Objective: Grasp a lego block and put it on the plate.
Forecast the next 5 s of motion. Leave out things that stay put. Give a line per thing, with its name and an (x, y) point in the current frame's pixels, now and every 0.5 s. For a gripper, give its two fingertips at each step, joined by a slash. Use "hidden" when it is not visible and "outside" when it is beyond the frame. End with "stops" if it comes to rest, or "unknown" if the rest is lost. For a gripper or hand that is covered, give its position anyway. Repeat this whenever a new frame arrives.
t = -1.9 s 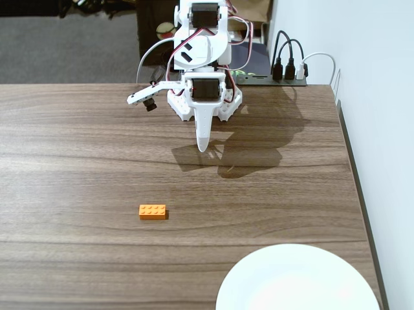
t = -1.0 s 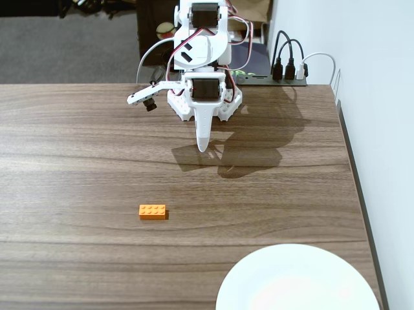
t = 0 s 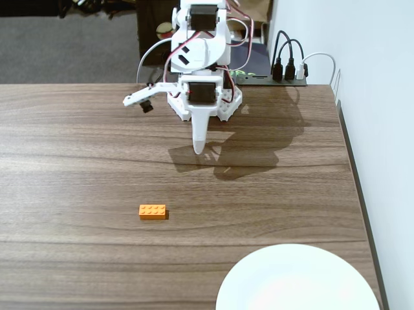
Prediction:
orange lego block: (153, 212) (153, 212) (153, 212) (153, 212) (153, 212) (153, 212) (153, 210) (153, 207) (171, 203) (198, 203) (240, 223)
gripper: (199, 153)/(199, 153) (173, 160)/(173, 161) (125, 164)/(125, 164) (112, 183)/(112, 183) (140, 195)/(140, 195) (146, 199)/(145, 210) (148, 206)/(147, 217) (153, 207)/(152, 212) (161, 207)/(163, 211) (196, 203)/(203, 205) (233, 226)/(241, 227)

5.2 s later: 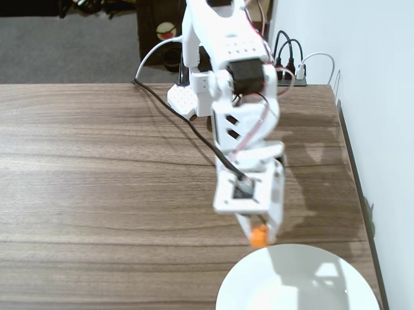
orange lego block: (259, 236) (283, 260) (292, 270) (294, 287) stops
gripper: (254, 240)/(263, 240) (287, 272)/(296, 272) (290, 274)/(301, 274) (290, 261)/(308, 262) (258, 207)/(259, 207) (220, 179)/(220, 179) (205, 165)/(205, 165) (201, 160)/(201, 161) (199, 158)/(199, 158) (198, 152)/(198, 152) (198, 150)/(198, 150)

